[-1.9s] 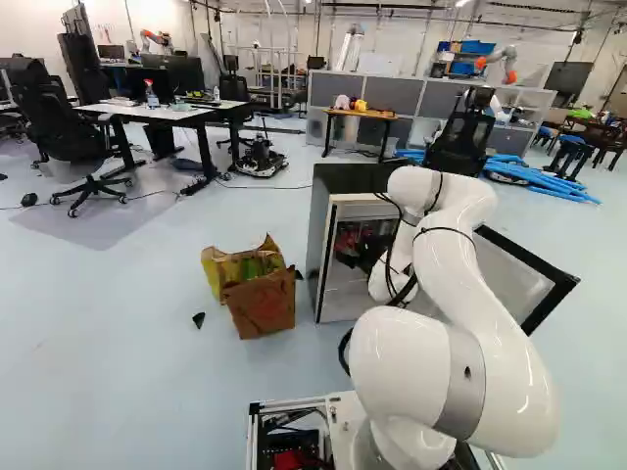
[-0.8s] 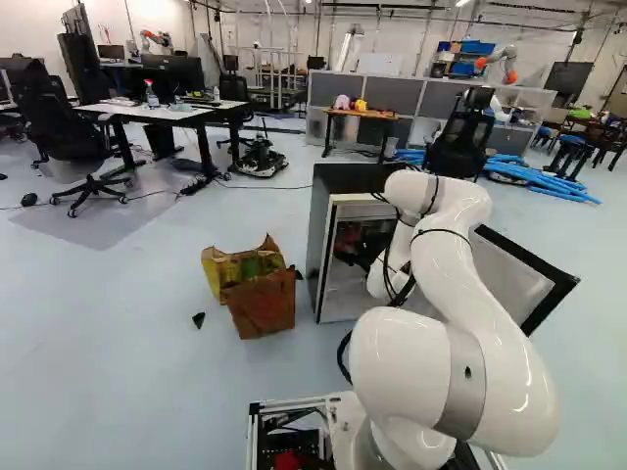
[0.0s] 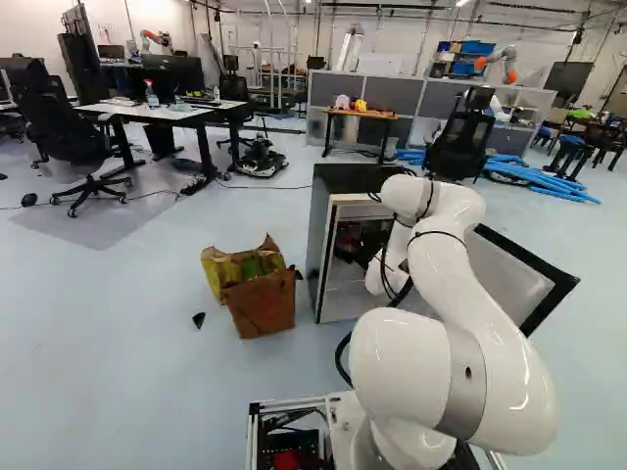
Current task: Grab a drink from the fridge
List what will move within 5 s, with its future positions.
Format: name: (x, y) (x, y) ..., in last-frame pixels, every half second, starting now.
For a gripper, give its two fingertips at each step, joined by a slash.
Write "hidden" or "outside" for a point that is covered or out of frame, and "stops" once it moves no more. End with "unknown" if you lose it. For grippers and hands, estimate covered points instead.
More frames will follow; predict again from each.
red soda can: (354, 234) (354, 234) (354, 234) (354, 234) (355, 234) (359, 237) (363, 240) (368, 244) (376, 250) (380, 249) (383, 244)
robot's right gripper: (329, 243)/(343, 238) (329, 242)/(341, 237) (331, 241)/(338, 238) (331, 238)/(339, 235) (332, 240)/(340, 237) (339, 241)/(347, 239) (349, 243)/(359, 243) (360, 245)/(370, 245) (371, 245)/(382, 247) (373, 240)/(384, 242) (374, 234)/(386, 236)

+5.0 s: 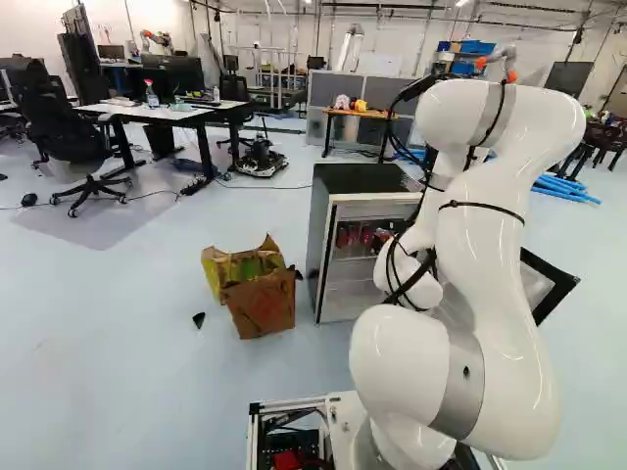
red soda can: (383, 244) (384, 241) (386, 238) (387, 236) (388, 234) (389, 231) (390, 226) (391, 219) (393, 211) (397, 200) (400, 189)
robot's right gripper: (374, 234)/(386, 236) (375, 233)/(387, 234) (376, 231)/(388, 233) (377, 231)/(389, 233) (377, 230)/(390, 231) (379, 225)/(392, 226) (381, 220)/(395, 221) (383, 212)/(397, 212) (385, 201)/(399, 201) (390, 191)/(404, 192) (393, 182)/(407, 182)

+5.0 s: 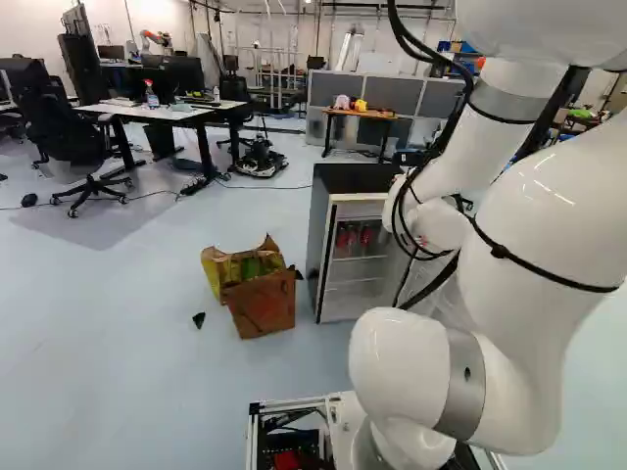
robot's right gripper: (393, 182)/(407, 182) (391, 176)/(405, 177) (386, 174)/(399, 175) (380, 172)/(393, 173) (375, 171)/(388, 172) (370, 170)/(382, 172) (363, 168)/(375, 169) (363, 168)/(375, 169) (363, 168)/(375, 170) (363, 170)/(374, 171) (354, 169)/(384, 172)

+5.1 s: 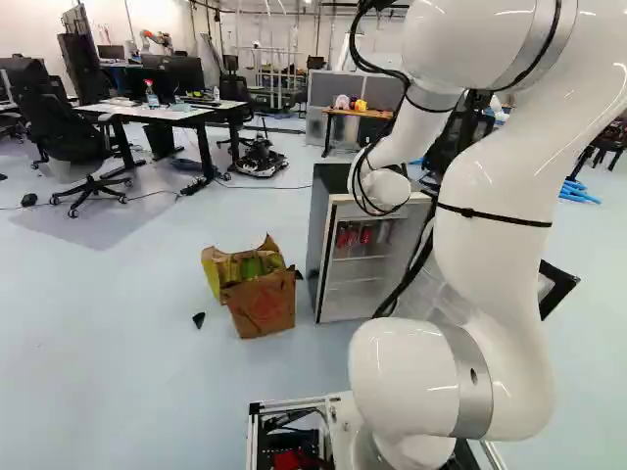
robot's right gripper: (354, 169)/(385, 173) (354, 172)/(389, 176) (363, 177)/(400, 182) (378, 177)/(417, 183) (396, 176)/(436, 184) (413, 176)/(455, 186) (427, 183)/(470, 196) (441, 193)/(484, 208) (456, 199)/(500, 218) (472, 203)/(516, 224) (484, 207)/(528, 229)

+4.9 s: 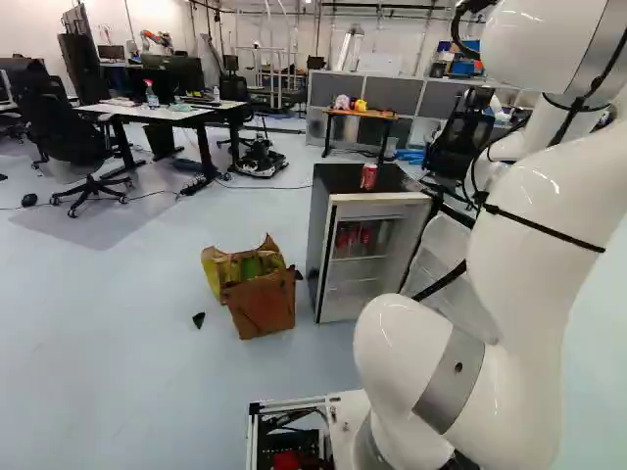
mini fridge door: (474, 289) (474, 289) (474, 289) (474, 289) (474, 289) (474, 289) (472, 290) (462, 293) (453, 296) (445, 298) (436, 299)
robot's right gripper: (482, 205)/(527, 228) (488, 210)/(532, 233) (487, 213)/(528, 236) (482, 218)/(521, 241) (476, 225)/(514, 249) (474, 228)/(512, 252) (475, 231)/(514, 256) (475, 236)/(515, 262) (474, 240)/(516, 267) (472, 245)/(515, 274) (468, 252)/(514, 280)

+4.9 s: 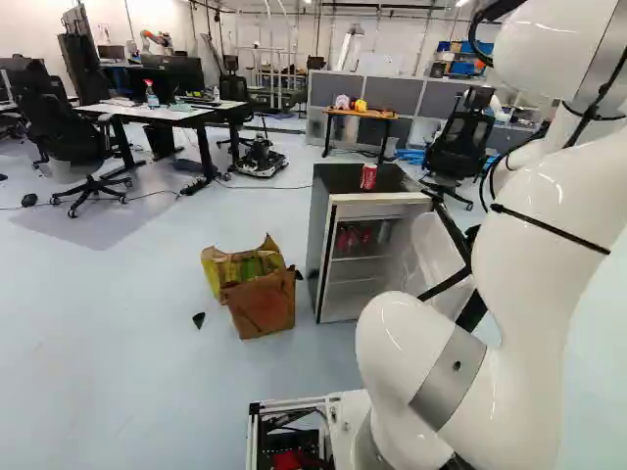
mini fridge door: (438, 299) (428, 299) (421, 298) (413, 297) (405, 295) (396, 292) (390, 288) (385, 284) (383, 281) (381, 279) (379, 276)
robot's right gripper: (469, 250)/(515, 279) (463, 257)/(512, 283) (454, 263)/(506, 286) (444, 267)/(497, 285) (434, 269)/(487, 281) (424, 259)/(473, 265) (412, 249)/(458, 251) (402, 247)/(446, 247) (393, 245)/(435, 242) (385, 242)/(425, 237) (379, 239)/(418, 233)

